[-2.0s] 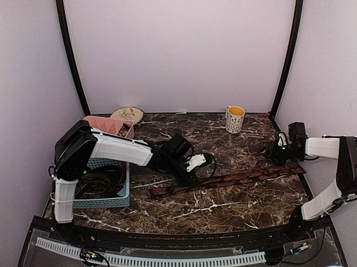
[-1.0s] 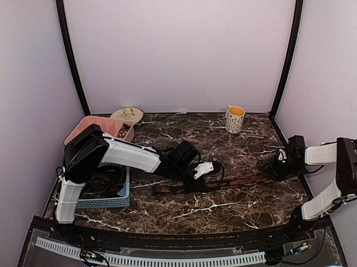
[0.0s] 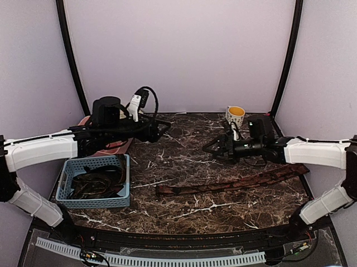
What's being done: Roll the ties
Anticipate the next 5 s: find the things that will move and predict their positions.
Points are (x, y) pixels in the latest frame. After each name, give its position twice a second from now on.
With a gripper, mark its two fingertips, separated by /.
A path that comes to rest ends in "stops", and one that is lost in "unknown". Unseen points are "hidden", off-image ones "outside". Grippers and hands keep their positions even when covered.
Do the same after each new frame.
left gripper: (161, 136)/(170, 124) (140, 132)/(148, 123) (138, 138)/(146, 130) (152, 155)/(160, 148) (157, 159)/(166, 152) (162, 162)/(170, 156) (167, 166)/(175, 161) (170, 170)/(178, 165) (178, 185)/(187, 181) (186, 199)/(195, 195) (190, 201)/(199, 197)
right gripper: (202, 148)/(214, 158) (143, 173)/(155, 183) (140, 181)/(152, 192) (164, 170)/(176, 181) (171, 179)/(181, 189) (179, 173)/(189, 184) (189, 169)/(198, 180) (197, 170)/(205, 181) (210, 167)/(219, 178) (232, 161)/(241, 173) (255, 164)/(265, 178)

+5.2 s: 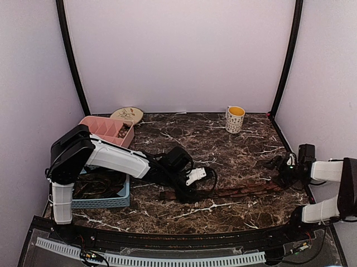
dark red patterned tie: (241, 191) (243, 191) (243, 191) (243, 190) (243, 189) (244, 184) stops
left gripper: (192, 202)/(201, 198) (169, 190)/(180, 184) (164, 197)/(171, 189) (162, 199)/(165, 194) (163, 196)/(166, 191) (168, 187)/(170, 183) (174, 187)/(176, 182) (183, 189)/(185, 185) (184, 188)/(186, 184) (181, 188)/(185, 183) (174, 188)/(186, 178)
right gripper: (263, 165)/(273, 179) (242, 160)/(254, 171) (201, 180)/(209, 186) (184, 194)/(188, 196) (180, 194)/(185, 196) (172, 189)/(177, 193) (180, 184)/(186, 189) (187, 183)/(194, 189) (188, 182)/(195, 188) (188, 183)/(194, 188) (190, 188)/(194, 190)

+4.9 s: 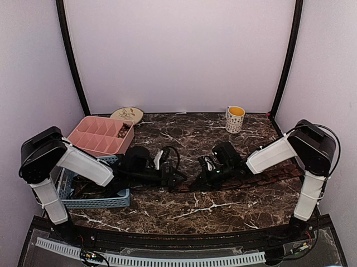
left gripper: (175, 188)/(186, 177) (171, 191)/(181, 184) (175, 197)/(183, 191) (175, 197)/(184, 191) (177, 196)/(185, 191) (179, 196)/(186, 191) (180, 195)/(187, 191) (174, 197)/(181, 191) (168, 197)/(176, 192) (173, 194)/(181, 189) (184, 190)/(189, 185)
right gripper: (190, 188)/(194, 190) (190, 188)/(194, 190) (190, 188)/(194, 190) (189, 184)/(195, 188) (189, 181)/(195, 186) (189, 178)/(194, 184) (188, 178)/(193, 185) (185, 185)/(191, 189) (186, 187)/(191, 190) (187, 187)/(192, 190) (190, 185)/(194, 189)

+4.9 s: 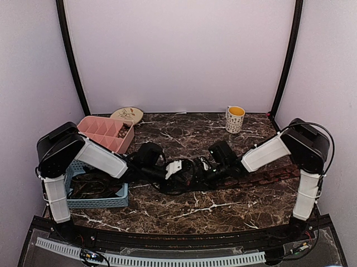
left gripper: (184, 190)/(189, 185) (184, 191)/(189, 186) (184, 191)/(189, 186) (184, 191)/(189, 186) (188, 189)/(192, 184) (191, 189)/(196, 185) (191, 190)/(196, 186) (187, 192)/(193, 187) (183, 196)/(188, 189) (187, 194)/(192, 188) (197, 190)/(201, 185)
right gripper: (190, 186)/(194, 189) (192, 182)/(198, 187) (202, 180)/(207, 185) (200, 184)/(205, 187) (196, 183)/(201, 187) (197, 183)/(203, 187) (198, 176)/(203, 182) (199, 176)/(204, 182) (202, 185)/(207, 187) stops

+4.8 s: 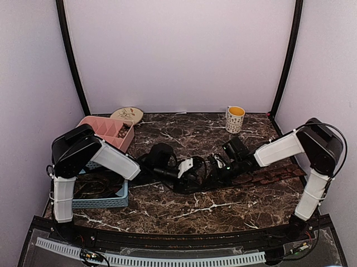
left gripper: (196, 190)/(200, 185) (199, 190)/(203, 185) (199, 191)/(204, 186) (199, 191)/(204, 186) (194, 196)/(201, 189) (193, 191)/(200, 185) (198, 196)/(204, 190) (201, 194)/(207, 189) (196, 194)/(202, 189) (190, 196)/(196, 191) (185, 199)/(192, 193)
right gripper: (202, 185)/(207, 187) (204, 185)/(208, 187) (205, 175)/(210, 181) (202, 178)/(208, 184) (204, 184)/(208, 187) (205, 184)/(209, 187) (205, 184)/(210, 186) (205, 181)/(211, 186) (201, 182)/(206, 187) (195, 183)/(202, 188) (195, 186)/(200, 189)

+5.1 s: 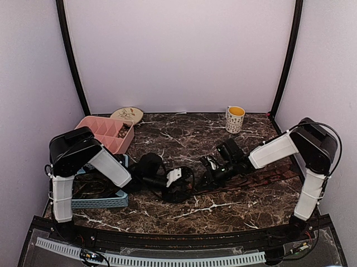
left gripper: (183, 200)/(191, 193) (192, 195)/(196, 183) (192, 195)/(197, 184) (192, 196)/(197, 187) (191, 198)/(197, 189) (192, 198)/(198, 190) (190, 199)/(197, 192) (188, 199)/(196, 193) (191, 199)/(198, 193) (195, 198)/(202, 191) (194, 196)/(200, 191)
right gripper: (195, 187)/(200, 190) (195, 187)/(200, 190) (196, 188)/(200, 190) (197, 188)/(201, 191) (197, 188)/(202, 191) (199, 188)/(204, 191) (196, 187)/(201, 191) (194, 186)/(199, 190) (198, 186)/(203, 190) (204, 187)/(209, 191) (198, 179)/(204, 186)

